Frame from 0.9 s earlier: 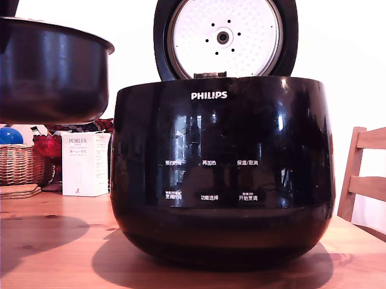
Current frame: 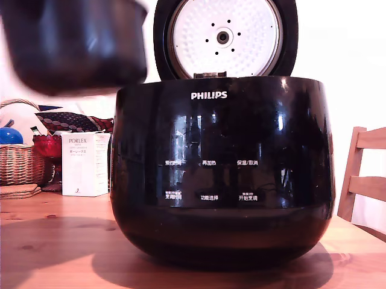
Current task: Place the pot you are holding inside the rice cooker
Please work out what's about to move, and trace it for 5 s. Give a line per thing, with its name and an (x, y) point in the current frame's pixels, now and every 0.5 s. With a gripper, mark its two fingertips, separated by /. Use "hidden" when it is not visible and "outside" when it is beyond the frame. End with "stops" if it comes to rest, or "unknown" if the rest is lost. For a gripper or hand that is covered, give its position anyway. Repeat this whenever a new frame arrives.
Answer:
black inner pot: (74, 40) (118, 35) (162, 30) (198, 35) (208, 49) (210, 59) (215, 90) (215, 89) (218, 128) stops
black robot gripper: (35, 21)/(40, 19) outside outside (164, 14)/(169, 12) (178, 44)/(183, 41) (179, 61)/(184, 58) (183, 90)/(189, 87) (183, 89)/(188, 87) (185, 92)/(194, 90) (175, 78)/(185, 76) (155, 46)/(163, 44)

